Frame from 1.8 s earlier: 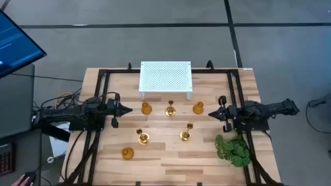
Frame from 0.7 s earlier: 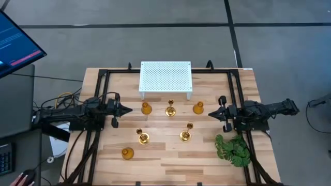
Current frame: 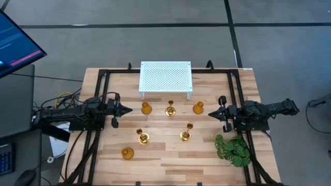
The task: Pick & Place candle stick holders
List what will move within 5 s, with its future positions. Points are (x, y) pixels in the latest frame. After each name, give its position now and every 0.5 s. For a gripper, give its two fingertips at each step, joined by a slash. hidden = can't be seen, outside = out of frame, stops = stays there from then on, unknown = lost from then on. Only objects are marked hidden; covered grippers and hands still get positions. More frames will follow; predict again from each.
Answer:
robot's right gripper: (209, 114)/(209, 114) (209, 114)/(209, 114) (209, 114)/(209, 114) (209, 114)/(209, 114) (209, 114)/(209, 114) (209, 114)/(209, 114) (209, 114)/(209, 114) (209, 106)/(209, 106) (209, 102)/(209, 102) (203, 102)/(203, 102) (200, 102)/(200, 102)

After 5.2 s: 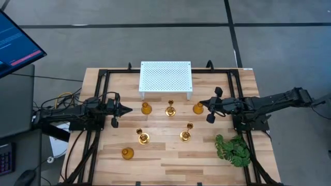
tall gold candlestick holder: (187, 133) (187, 133) (187, 133) (187, 133) (187, 132) (187, 124) (187, 106) (185, 84) (182, 67) (180, 56) (182, 53)
robot's right gripper: (200, 102)/(200, 102) (197, 117)/(197, 117) (192, 127)/(191, 124) (187, 136)/(186, 130) (185, 133)/(185, 131) (185, 126)/(185, 126) (185, 102)/(185, 102) (188, 74)/(188, 74) (183, 56)/(183, 56) (179, 50)/(179, 50) (180, 47)/(180, 47)

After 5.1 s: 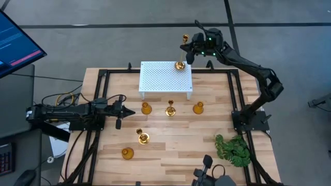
robot's left gripper: (136, 113)/(136, 113) (136, 113)/(136, 113) (136, 113)/(136, 113) (136, 113)/(136, 113) (136, 113)/(136, 113) (136, 113)/(136, 113) (136, 113)/(136, 113) (133, 123)/(133, 123) (130, 130)/(130, 130) (132, 133)/(132, 133) (134, 134)/(134, 134)
robot's right gripper: (180, 47)/(180, 47) (182, 47)/(182, 47) (181, 48)/(181, 48) (180, 50)/(181, 49) (181, 50)/(184, 46) (196, 65)/(199, 59) (200, 93)/(200, 89) (192, 102)/(192, 101) (189, 105)/(189, 104) stops

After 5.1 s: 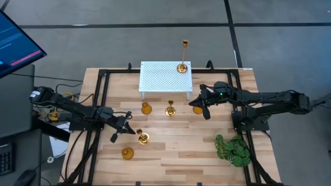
medium gold candlestick holder: (143, 136) (143, 136) (143, 136) (143, 136) (143, 136) (143, 136) (145, 127) (147, 116) (150, 102) (157, 80) (162, 65)
robot's left gripper: (135, 134)/(135, 134) (137, 134)/(136, 136) (140, 134)/(138, 138) (145, 135)/(143, 139) (146, 136)/(144, 140) (146, 137)/(145, 139) (147, 134)/(146, 134) (149, 123)/(148, 124) (153, 100)/(153, 101) (157, 76)/(158, 76) (165, 65)/(165, 65)

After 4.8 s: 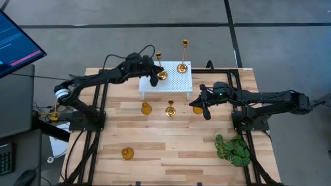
medium gold candlestick holder: (161, 67) (164, 62) (166, 58) (166, 58) stops
robot's left gripper: (163, 68)/(163, 69) (168, 63)/(169, 64) (168, 60)/(168, 60) (168, 60)/(168, 61) (169, 63)/(169, 63) (169, 62)/(169, 63) (169, 62)/(169, 62) (168, 61)/(170, 64) (161, 60)/(163, 63) (151, 83)/(152, 87) (155, 111)/(154, 115)

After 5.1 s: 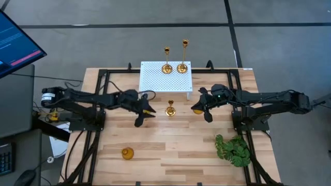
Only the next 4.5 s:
short gold candlestick holder: (171, 108) (171, 108) (171, 108) (171, 108) (171, 108) (171, 108) (171, 108) (171, 108) (168, 109) (157, 99)
robot's left gripper: (156, 112)/(155, 116) (162, 114)/(162, 118) (165, 107)/(166, 111) (166, 106)/(167, 110) (167, 104)/(168, 108) (168, 105)/(169, 109) (172, 105)/(173, 109) (172, 105)/(172, 106) (172, 110)/(172, 110) (161, 102)/(161, 103)

